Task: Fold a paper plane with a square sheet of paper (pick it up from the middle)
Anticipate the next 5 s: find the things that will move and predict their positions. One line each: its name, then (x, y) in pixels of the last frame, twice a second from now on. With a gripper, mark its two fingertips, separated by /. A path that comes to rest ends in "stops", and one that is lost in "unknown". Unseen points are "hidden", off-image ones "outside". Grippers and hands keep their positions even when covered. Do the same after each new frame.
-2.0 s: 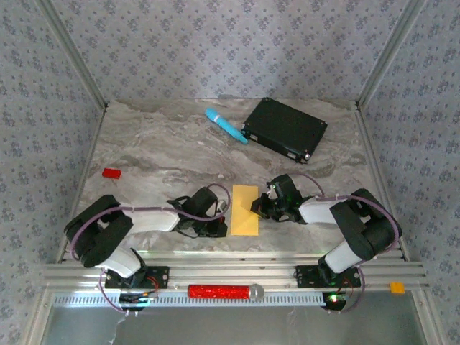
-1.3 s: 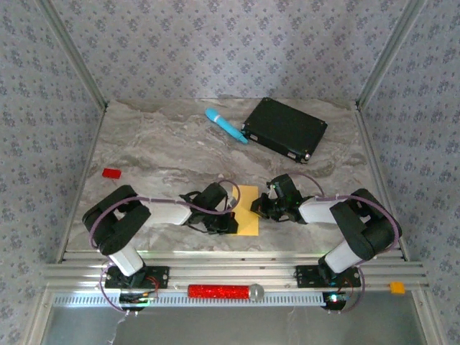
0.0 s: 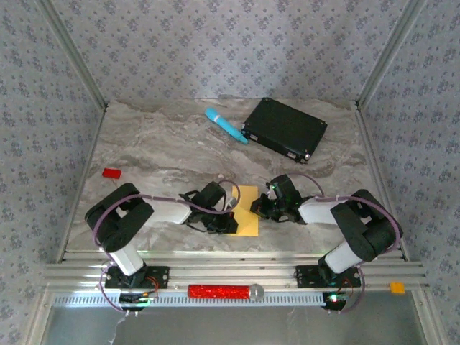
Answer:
robot's left gripper: (237, 233)/(237, 233) (228, 235)/(228, 235) (235, 200)/(236, 200) (240, 185)/(241, 185) (236, 184)/(237, 184) (230, 173)/(231, 173) (237, 189)/(238, 189) stops
robot's right gripper: (252, 211)/(252, 211) (252, 212)/(253, 212) (252, 212)/(252, 212) (252, 212)/(252, 212) (252, 212)/(252, 212) (250, 209)/(250, 209) (258, 209)/(267, 214) (256, 224)/(265, 229) (253, 227)/(262, 233) (252, 228)/(260, 233) (250, 218)/(257, 223)

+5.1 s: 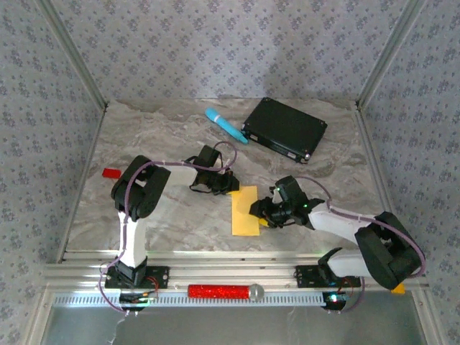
robot's left gripper: (239, 191)/(240, 190) (239, 191)/(240, 190) (236, 185)/(241, 183) (232, 188)/(239, 189) (246, 214)/(255, 225) (246, 218)/(255, 234) (248, 218)/(253, 227) (248, 220)/(248, 221) (246, 211)/(246, 211) stops
robot's right gripper: (249, 214)/(256, 219) (251, 207)/(253, 210) (251, 206)/(251, 207) (250, 202)/(251, 203) (251, 202)/(251, 202) (251, 201)/(251, 202) (251, 201)/(251, 202) (253, 198)/(255, 201) (273, 206)/(276, 208) (258, 220)/(258, 220) (255, 222)/(256, 222)

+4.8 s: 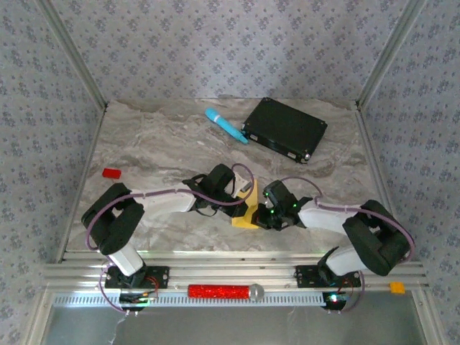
robot's right gripper: (253, 223)/(253, 223) (258, 220)/(259, 220) (256, 218)/(257, 218) (256, 218)/(257, 218) (256, 218)/(257, 218) (256, 218)/(257, 218) (256, 218)/(257, 218) (256, 218)/(257, 219) (253, 216)/(253, 216) (242, 223)/(243, 223) (239, 225)/(239, 225)

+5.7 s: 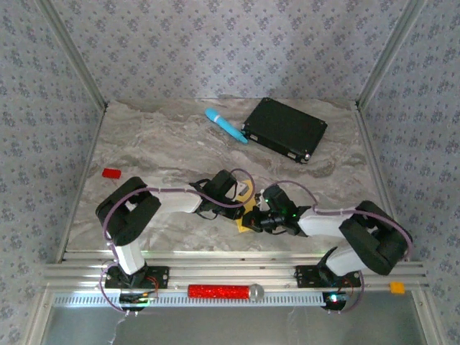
robot's right gripper: (241, 224)/(241, 224) (254, 223)/(254, 223) (256, 224)/(256, 224) (256, 224)/(256, 224) (256, 224)/(256, 224) (256, 224)/(256, 224) (256, 224)/(256, 224) (256, 224)/(256, 224) (256, 222)/(256, 222) (251, 209)/(251, 209) (246, 205)/(246, 205)

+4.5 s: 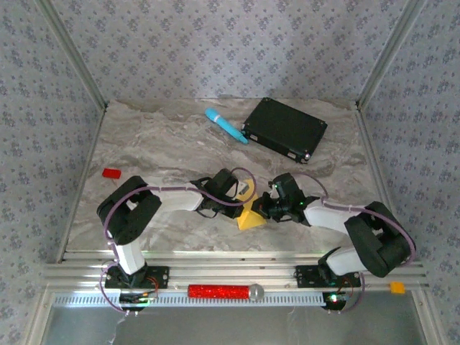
robot's left gripper: (240, 211)/(241, 211) (240, 211)/(240, 211) (240, 211)/(240, 211) (240, 211)/(240, 211) (240, 211)/(240, 211) (240, 211)/(240, 211) (240, 211)/(240, 211) (240, 211)/(240, 211) (235, 210)/(239, 212) (238, 204)/(238, 204) (247, 219)/(247, 219)
robot's right gripper: (251, 209)/(251, 209) (246, 205)/(246, 205) (248, 209)/(248, 209) (253, 204)/(253, 204) (257, 200)/(257, 200) (261, 199)/(261, 200) (248, 210)/(248, 210) (247, 207)/(248, 207) (248, 211)/(249, 211) stops

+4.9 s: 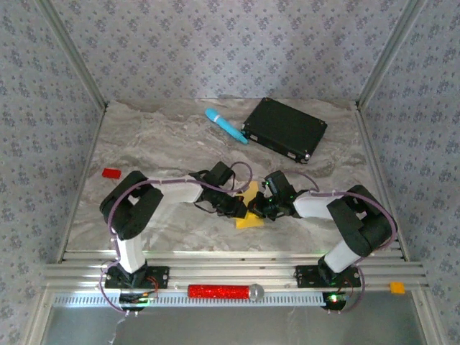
robot's left gripper: (246, 218)/(247, 218) (244, 222)/(245, 222) (239, 224)/(240, 224) (241, 223)/(242, 223) (232, 234)/(232, 234) (245, 216)/(246, 216) (242, 225)/(243, 225) (234, 231)/(235, 231) (245, 222)/(245, 222) stops

